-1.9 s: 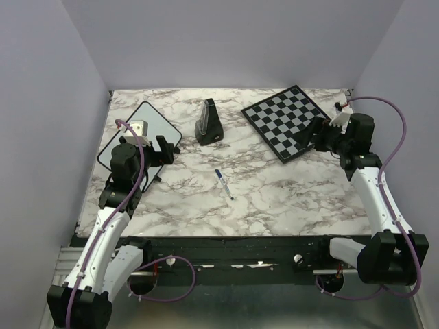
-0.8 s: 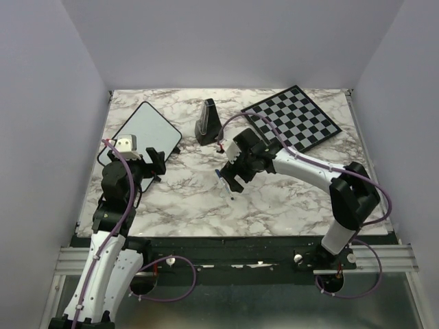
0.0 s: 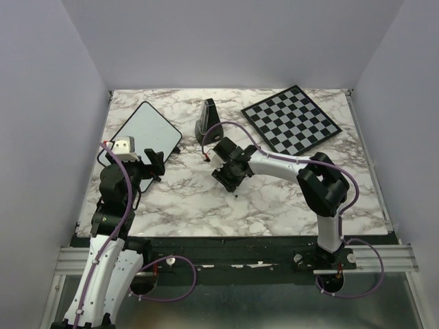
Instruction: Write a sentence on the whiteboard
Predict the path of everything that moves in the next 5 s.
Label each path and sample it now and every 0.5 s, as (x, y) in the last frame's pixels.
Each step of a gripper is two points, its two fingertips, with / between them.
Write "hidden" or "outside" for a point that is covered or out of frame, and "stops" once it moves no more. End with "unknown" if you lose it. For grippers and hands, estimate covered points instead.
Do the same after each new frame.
white marker pen: (227, 183) (238, 180) (245, 182) (245, 193) (247, 198) (248, 201) (246, 194) (231, 159) (232, 123) (238, 116) (245, 119)
blue marker cap: hidden hidden (232, 179) (232, 188) hidden hidden hidden (217, 169) (222, 140) (229, 134) (234, 137)
robot's left gripper: (139, 153)/(162, 152) (161, 152)/(181, 158) (205, 169)/(216, 181) (223, 182)/(224, 207) (231, 191)/(230, 204) (232, 196)/(231, 202) (232, 201)/(232, 202) (223, 173)/(224, 174) (224, 133)/(225, 134) (235, 134)/(236, 135) (240, 137)/(240, 138)
robot's right gripper: (228, 191)/(233, 183) (240, 187)/(241, 186) (250, 182)/(250, 181) (251, 197)/(251, 195) (250, 201)/(250, 200) (249, 202)/(249, 200) (251, 207)/(248, 192) (258, 147)/(262, 118) (245, 128)/(242, 116) (238, 123)/(235, 115) (236, 123)/(234, 117)

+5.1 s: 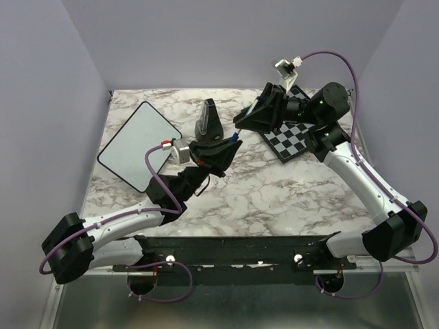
white marker pen: (246, 119) (246, 116) (246, 113) (258, 112) (255, 110) (252, 108) (250, 132) (248, 146) stops
blue marker cap: (235, 138) (234, 133) (234, 129) (246, 122) (243, 120) (241, 119) (240, 146) (240, 160) (240, 162) hidden hidden
robot's left gripper: (240, 138)/(241, 139) (240, 139)/(241, 139) (209, 134)/(223, 149) (176, 150)/(197, 157) (169, 154)/(192, 158) (187, 153)/(207, 167) (219, 153)/(232, 175) (234, 156)/(242, 175) (242, 157)/(246, 166) (246, 161)/(246, 161) (243, 165)/(243, 165)
robot's right gripper: (235, 124)/(233, 119) (234, 123)/(234, 122) (235, 117)/(235, 115) (251, 108)/(252, 107) (273, 56)/(275, 55) (243, 106)/(243, 103) (238, 142)/(238, 140) (238, 150)/(237, 148) (237, 154)/(237, 151) (238, 153)/(237, 150) (237, 159)/(235, 155)

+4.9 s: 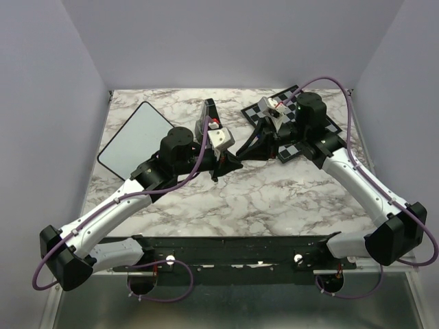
white marker pen: (250, 147) (250, 147) (246, 151) (247, 148) (248, 147) (256, 135) (271, 131) (279, 134) (279, 135) (279, 136) (270, 147)
blue marker cap: hidden hidden (235, 167) (237, 164) (238, 162) (234, 170) hidden hidden hidden (222, 184) (222, 184)
robot's left gripper: (243, 165)/(243, 165) (243, 165)/(243, 165) (232, 163)/(238, 178) (239, 168)/(241, 172) (241, 165)/(241, 165) (237, 175)/(237, 175) (222, 188)/(222, 188) (224, 187)/(224, 187) (217, 183)/(226, 184) (189, 156)/(209, 157) (144, 165)/(165, 158)
robot's right gripper: (237, 158)/(236, 154) (236, 157)/(235, 155) (236, 157)/(235, 155) (235, 155)/(235, 154) (234, 155)/(234, 153) (247, 133)/(247, 131) (265, 137)/(265, 135) (268, 136)/(269, 135) (266, 138)/(267, 136) (266, 140)/(266, 139) (256, 153)/(256, 151)

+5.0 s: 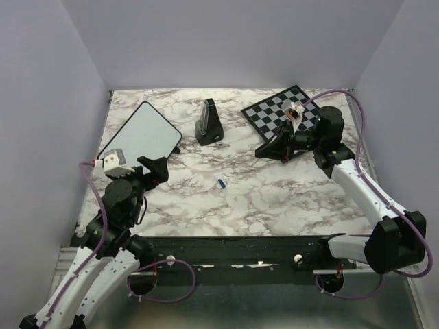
white marker pen: (270, 147) (270, 147) (270, 147) (270, 147) (270, 147) (270, 147) (270, 147) (271, 145) (290, 129) (306, 117) (307, 112)
black-framed whiteboard: (140, 146) (140, 146) (140, 146) (140, 146) (140, 146) (143, 141) (135, 126) (155, 101) (217, 100) (275, 113) (295, 124)
robot's left gripper: (144, 165)/(165, 158) (117, 161)/(134, 148) (110, 179)/(126, 163) (112, 172)/(125, 159) (107, 162)/(117, 154) (120, 146)/(120, 146) (112, 132)/(112, 132) (122, 107)/(122, 107) (183, 99)/(183, 99) (245, 109)/(245, 109) (261, 117)/(261, 117)
robot's right gripper: (256, 153)/(256, 151) (256, 153)/(256, 152) (256, 154)/(256, 152) (256, 154)/(256, 152) (257, 154)/(256, 152) (257, 154)/(256, 152) (257, 154)/(256, 152) (257, 154)/(257, 153) (277, 116)/(277, 114) (292, 118)/(293, 115) (289, 111)/(290, 108)

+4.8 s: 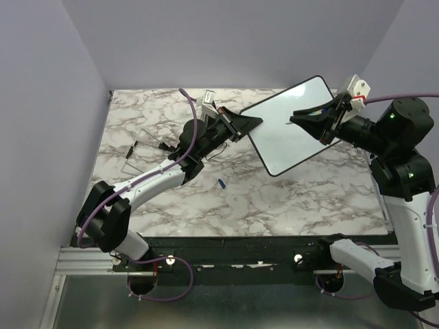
white marker pen: (307, 117) (306, 106) (306, 108) (306, 119) (307, 126) (304, 130) (298, 135) stops
black-framed whiteboard: (294, 125) (298, 123) (300, 129) (300, 139) (299, 146) (296, 148) stops
robot's left gripper: (260, 117)/(260, 117) (261, 116)/(261, 116) (265, 113)/(265, 113) (264, 135)/(264, 135) (264, 140)/(264, 140) (261, 140)/(261, 140) (263, 142)/(263, 142) stops
robot's right gripper: (291, 115)/(293, 112) (286, 100)/(287, 97) (294, 108)/(296, 105) (291, 113)/(292, 110) (289, 127)/(290, 124) (287, 132)/(288, 129) (280, 138)/(281, 136) stops

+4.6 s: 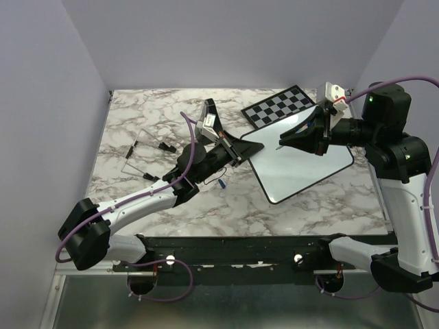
white marker pen: (296, 136) (295, 136) (293, 137) (292, 138) (286, 139) (283, 140) (282, 142) (284, 144) (282, 143) (279, 142) (275, 141)
robot's right gripper: (279, 139)/(280, 137) (278, 140)/(278, 137) (275, 142)/(276, 140) (275, 143)/(275, 140) (271, 144)/(271, 142) (265, 147)/(265, 145) (267, 150)/(267, 147) (268, 151)/(268, 148) (266, 150)/(266, 147) (263, 149)/(263, 146) (259, 153)/(259, 150)

